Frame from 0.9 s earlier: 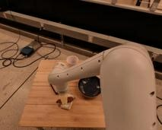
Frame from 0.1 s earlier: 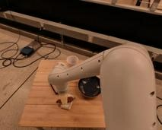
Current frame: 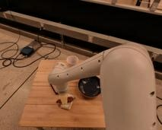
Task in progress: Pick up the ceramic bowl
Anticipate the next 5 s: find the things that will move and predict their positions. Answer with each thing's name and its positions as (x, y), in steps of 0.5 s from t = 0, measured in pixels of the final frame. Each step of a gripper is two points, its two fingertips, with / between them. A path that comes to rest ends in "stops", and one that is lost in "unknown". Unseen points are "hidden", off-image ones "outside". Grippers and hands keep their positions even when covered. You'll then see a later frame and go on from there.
robot's right gripper: (65, 105)/(64, 88) (65, 105)/(64, 88) (65, 105)/(64, 88) (68, 100)/(66, 84) (77, 87)/(74, 73) (85, 82)/(83, 69) (88, 80)/(86, 68) (91, 83)/(89, 71) (91, 82)/(90, 74) (91, 79)/(90, 78) (92, 78)/(91, 77)

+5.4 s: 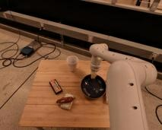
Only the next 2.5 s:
black ceramic bowl: (93, 87) (93, 86) (93, 84) (91, 84) (90, 84) (89, 84)
robot's right gripper: (92, 79)/(91, 78) (91, 78)/(91, 77) (91, 76)/(90, 76) (90, 76)/(90, 75) (86, 75)/(86, 74) (86, 76)/(85, 75)

